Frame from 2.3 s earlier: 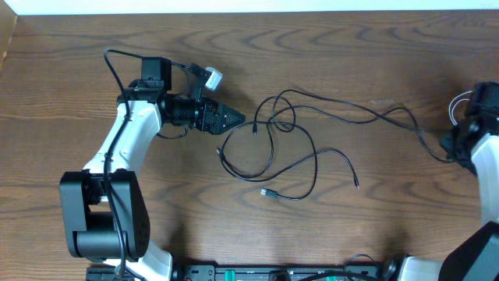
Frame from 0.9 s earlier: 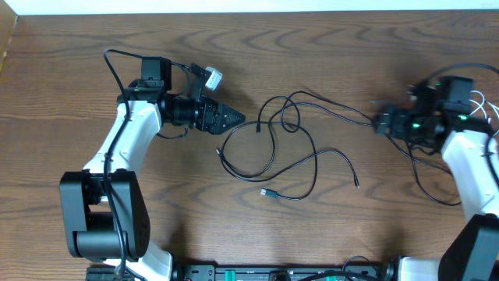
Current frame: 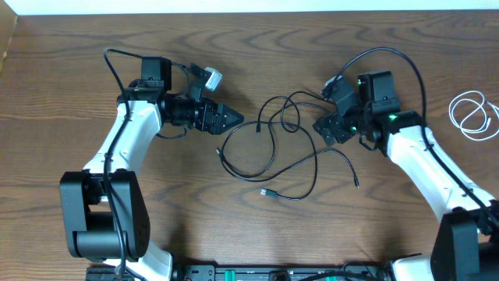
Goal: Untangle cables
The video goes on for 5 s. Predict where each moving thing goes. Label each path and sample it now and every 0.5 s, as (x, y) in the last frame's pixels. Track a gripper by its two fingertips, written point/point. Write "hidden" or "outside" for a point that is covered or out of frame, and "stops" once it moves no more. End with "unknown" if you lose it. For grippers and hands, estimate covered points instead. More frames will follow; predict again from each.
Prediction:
long black cable: (343, 139) (343, 139) (343, 139) (338, 142) (334, 145) (329, 149) (320, 154) (317, 155) stops
left gripper: (245, 118)/(244, 120) (243, 117)/(242, 119) (243, 117)/(242, 119) (243, 117)/(242, 119) (243, 117)/(242, 119) (242, 116)/(242, 118) (237, 112)/(236, 114) (231, 110)/(231, 112) stops
right gripper: (313, 125)/(314, 128) (316, 115)/(317, 118) (317, 109)/(317, 117) (319, 114)/(319, 119) (322, 118)/(322, 122) (321, 124)/(320, 127) (313, 130)/(313, 133) (310, 129)/(310, 133) (308, 126)/(307, 130) (309, 123)/(308, 126) (304, 123)/(303, 126)

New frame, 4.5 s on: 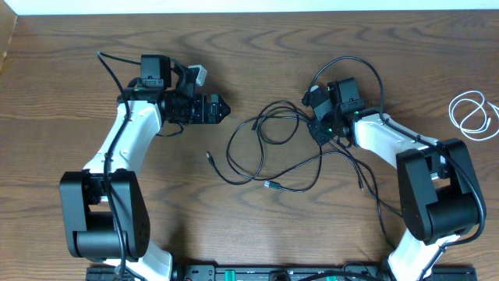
short black USB cable: (288, 155) (288, 155) (288, 155) (288, 155) (289, 155) (291, 158) (293, 158) (293, 159) (288, 161) (269, 158) (285, 164)
right gripper: (309, 123)/(308, 126) (304, 123)/(303, 126) (302, 120)/(302, 123) (304, 118)/(304, 122) (303, 132)/(303, 135) (307, 150)/(308, 155) (310, 151)/(311, 157) (314, 152)/(315, 158) (311, 152)/(312, 157) (304, 134)/(306, 139) (310, 134)/(311, 139)

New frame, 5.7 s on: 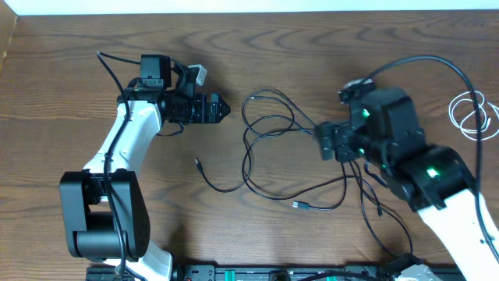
long black cable: (308, 155) (308, 155) (308, 155) (308, 155) (308, 155) (307, 155) (303, 159) (301, 163) (300, 161) (304, 159) (308, 157)
short black USB cable: (306, 172) (306, 172) (306, 172) (306, 172) (306, 172) (305, 173) (299, 176) (295, 180) (291, 179) (300, 174) (312, 170)
right gripper: (318, 133)/(320, 140) (314, 132)/(316, 139) (310, 131)/(313, 138) (306, 132)/(309, 138) (305, 134)/(309, 140) (304, 136)/(307, 142) (298, 141)/(301, 147) (291, 145)/(293, 149) (291, 139)/(293, 144) (311, 134)/(313, 139) (336, 129)/(338, 135)

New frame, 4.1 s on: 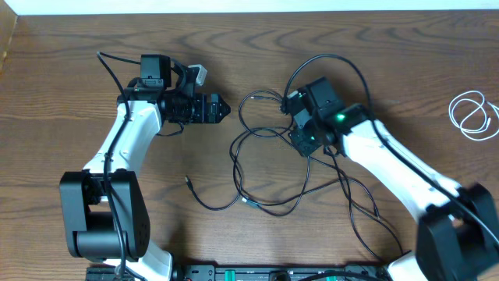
long black cable: (300, 161) (305, 159) (309, 157) (313, 155) stops
short black USB cable: (290, 178) (302, 173) (314, 169) (326, 164) stops
left gripper: (231, 109)/(231, 112) (233, 109)/(233, 112) (236, 109)/(236, 112) (239, 109)/(239, 112) (244, 112)/(244, 114) stops
right gripper: (292, 137)/(294, 142) (316, 133)/(318, 138) (340, 128)/(343, 134) (365, 123)/(367, 130) (329, 127)/(332, 134) (296, 136)/(297, 141) (277, 143)/(279, 148) (272, 148)/(274, 152) (274, 141)/(276, 146) (276, 130)/(278, 135) (276, 138)/(277, 143)

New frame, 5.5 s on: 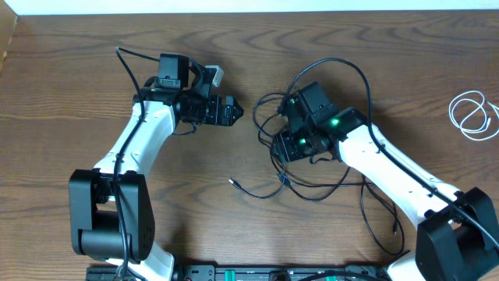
right gripper: (275, 146)/(277, 151) (286, 126)/(286, 132) (285, 117)/(284, 123) (283, 114)/(281, 120) (283, 110)/(282, 117) (280, 111)/(279, 118) (277, 112)/(276, 119) (275, 113)/(274, 119) (276, 112)/(276, 117) (278, 116)/(278, 120) (280, 141)/(281, 144)

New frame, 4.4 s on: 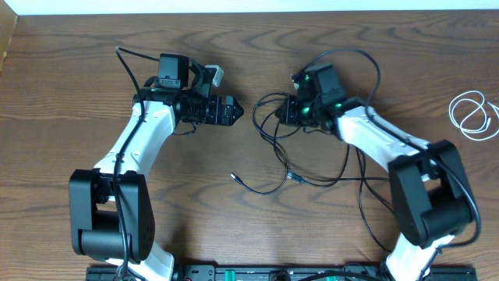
short black USB cable: (327, 158) (327, 158) (327, 158) (311, 157) (290, 156) (269, 155) (306, 145) (373, 96) (430, 149) (462, 192) (462, 178)
right gripper: (278, 111)/(278, 116) (279, 136)/(280, 139) (281, 161)/(283, 163) (283, 155)/(284, 157) (285, 142)/(286, 144) (287, 128)/(287, 131) (340, 121)/(338, 124) (459, 68)/(455, 69) outside outside outside

